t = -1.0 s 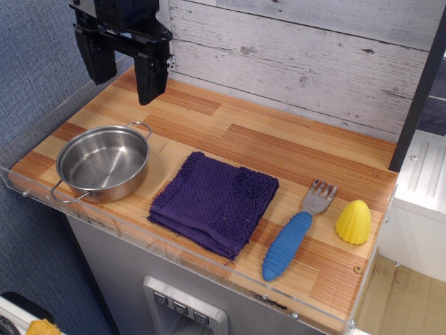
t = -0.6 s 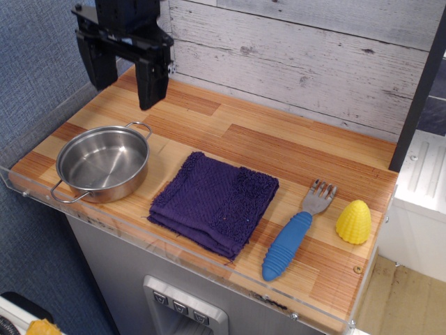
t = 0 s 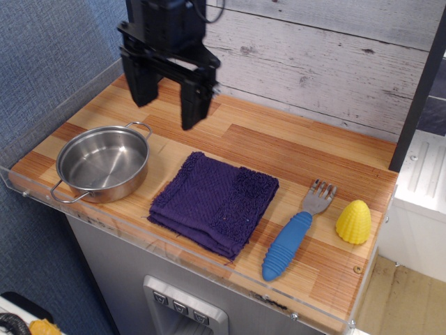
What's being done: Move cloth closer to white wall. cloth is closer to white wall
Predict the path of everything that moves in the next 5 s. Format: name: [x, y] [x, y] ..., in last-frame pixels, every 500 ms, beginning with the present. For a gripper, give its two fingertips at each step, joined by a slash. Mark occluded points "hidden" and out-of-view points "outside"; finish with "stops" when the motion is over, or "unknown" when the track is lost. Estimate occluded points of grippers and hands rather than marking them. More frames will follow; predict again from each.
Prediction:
folded purple cloth: [214, 203] [214, 203] [214, 203] [214, 203] [215, 199] [218, 189] [221, 178] [226, 166] [241, 144] [247, 136] [244, 141]
black robot gripper: [145, 104]/[190, 128] [163, 129]/[210, 156] [181, 162]/[227, 186] [187, 173]/[233, 198] [190, 169]/[234, 197] [196, 166]/[237, 191] [202, 162]/[240, 186] [209, 156]/[245, 177] [224, 135]/[259, 154] [228, 120]/[265, 136] [218, 82]/[259, 96]

